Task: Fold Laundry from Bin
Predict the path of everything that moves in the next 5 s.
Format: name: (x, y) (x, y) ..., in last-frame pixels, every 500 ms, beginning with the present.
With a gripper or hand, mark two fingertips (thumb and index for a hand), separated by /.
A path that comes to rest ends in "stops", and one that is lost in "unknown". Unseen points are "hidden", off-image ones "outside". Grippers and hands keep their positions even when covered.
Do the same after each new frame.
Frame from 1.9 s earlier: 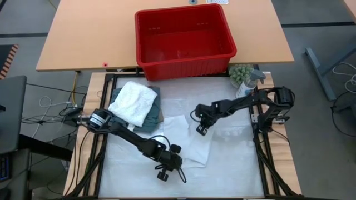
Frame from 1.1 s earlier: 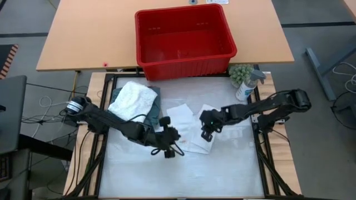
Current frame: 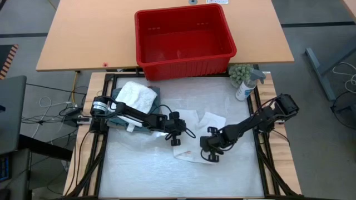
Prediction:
white shorts: (198, 138) (202, 139) (202, 139) (202, 140) (201, 145) (202, 145) (204, 144) (204, 144) (203, 143) (197, 140) (190, 141)
robot's left gripper: (182, 131)/(182, 131) (188, 129)/(188, 129) (187, 129)/(187, 129) (183, 127)/(183, 127) (179, 126)/(179, 126) (191, 124)/(191, 124) (198, 123)/(198, 123) (201, 127)/(201, 127) (207, 123)/(207, 123) (190, 120)/(190, 120) (185, 117)/(185, 117)
robot's right gripper: (208, 148)/(208, 148) (208, 149)/(208, 147) (196, 149)/(196, 149) (191, 156)/(191, 156) (200, 168)/(200, 167) (215, 155)/(215, 153) (222, 150)/(223, 150) (226, 153)/(227, 153) (224, 155)/(225, 154) (228, 156)/(228, 156) (217, 149)/(218, 149)

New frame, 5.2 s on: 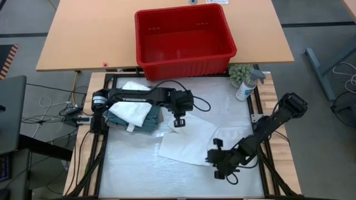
white shorts: (187, 141) (187, 141) (187, 141) (187, 141) (187, 142) (187, 141) (185, 139) (186, 137) (187, 134) (191, 125) (194, 119)
robot's left gripper: (185, 113)/(185, 113) (182, 115)/(182, 115) (183, 121)/(183, 121) (182, 125)/(182, 125) (179, 130)/(179, 130) (178, 131)/(178, 131) (178, 132)/(178, 132) (178, 132)/(178, 132) (177, 132)/(177, 132) (177, 132)/(177, 132) (182, 120)/(182, 120)
robot's right gripper: (206, 161)/(206, 160) (202, 170)/(199, 159) (203, 167)/(202, 157) (204, 163)/(204, 162) (204, 162)/(204, 161) (203, 155)/(203, 155) (204, 140)/(204, 139) (205, 129)/(205, 129) (203, 115)/(203, 115) (197, 102)/(198, 102) (197, 102)/(201, 98)

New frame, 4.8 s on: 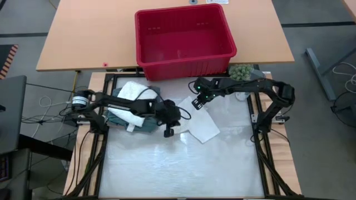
white shorts: (194, 119) (194, 119) (194, 119) (194, 119) (193, 118) (192, 116) (191, 113) stops
robot's left gripper: (180, 126)/(180, 126) (184, 121)/(184, 121) (196, 131)/(196, 132) (208, 140)/(205, 146) (204, 134)/(202, 141) (200, 132)/(200, 132) (187, 121)/(187, 121) (184, 122)/(184, 122) (183, 124)/(183, 124) (182, 123)/(182, 123) (180, 121)/(180, 121)
robot's right gripper: (198, 101)/(199, 100) (204, 97)/(210, 92) (221, 91)/(228, 87) (225, 94)/(232, 90) (227, 99)/(232, 93) (231, 98)/(237, 92) (226, 100)/(232, 95) (217, 115)/(217, 107) (217, 122)/(215, 115) (215, 126)/(212, 119) (213, 121)/(213, 120)

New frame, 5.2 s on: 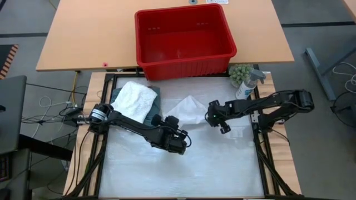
white shorts: (188, 113) (184, 114) (180, 114) (177, 113) (175, 113) (174, 113) (175, 112) stops
human hand: outside outside outside outside outside (192, 199)/(189, 198) (189, 197)/(190, 190) (192, 195)/(189, 186) (193, 196)/(190, 186) (197, 197)/(194, 190) (202, 199)/(198, 194)
robot's left gripper: (176, 118)/(176, 118) (174, 122)/(174, 122) (175, 122)/(175, 123) (175, 124)/(175, 124) stops
robot's right gripper: (212, 119)/(212, 119) (206, 111)/(206, 111) (195, 107)/(195, 107) (188, 97)/(188, 97) (181, 98)/(181, 97) (174, 95)/(174, 95) (177, 92)/(176, 89) (176, 90)/(175, 82) (178, 90)/(175, 82) (183, 90)/(182, 86) (180, 94)/(180, 94)

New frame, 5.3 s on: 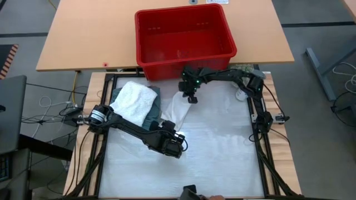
white shorts: (176, 111) (176, 112) (176, 113) (176, 114) (181, 118) (190, 127) (190, 133) stops
robot's left gripper: (173, 125)/(173, 125) (171, 126)/(173, 127) (146, 115)/(153, 116) (162, 110)/(167, 112) (167, 98)/(173, 99) (168, 105)/(173, 105) (170, 119)/(174, 122) (173, 131)/(173, 137) (173, 122)/(175, 127) (171, 127)/(174, 131) (172, 131)/(175, 134)
robot's right gripper: (182, 96)/(182, 96) (186, 99)/(186, 99) (186, 99)/(186, 99) (187, 100)/(187, 100) (194, 105)/(194, 105) (202, 114)/(202, 114) (201, 119)/(201, 119) (201, 121)/(201, 121) stops

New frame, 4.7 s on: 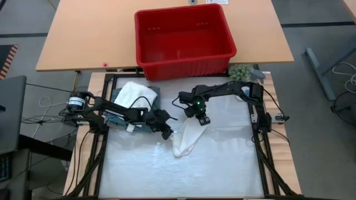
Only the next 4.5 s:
white shorts: (189, 135) (189, 135) (189, 136) (188, 136) (188, 136) (186, 136) (185, 136) (184, 134) (187, 122) (188, 119)
robot's left gripper: (171, 128)/(174, 132) (174, 131)/(177, 134) (173, 133)/(176, 135) (175, 134)/(175, 134) (176, 136)/(176, 136) (170, 136)/(170, 136) (172, 137)/(172, 137) (172, 135)/(175, 137) (173, 121)/(177, 124) (173, 119)/(177, 123)
robot's right gripper: (199, 120)/(199, 120) (198, 120)/(198, 120) (198, 120)/(198, 120) (198, 120)/(198, 120) (197, 118)/(197, 118) (198, 118)/(198, 118) (198, 118)/(198, 118) (198, 116)/(198, 116) (196, 100)/(196, 99) (202, 96)/(205, 89)

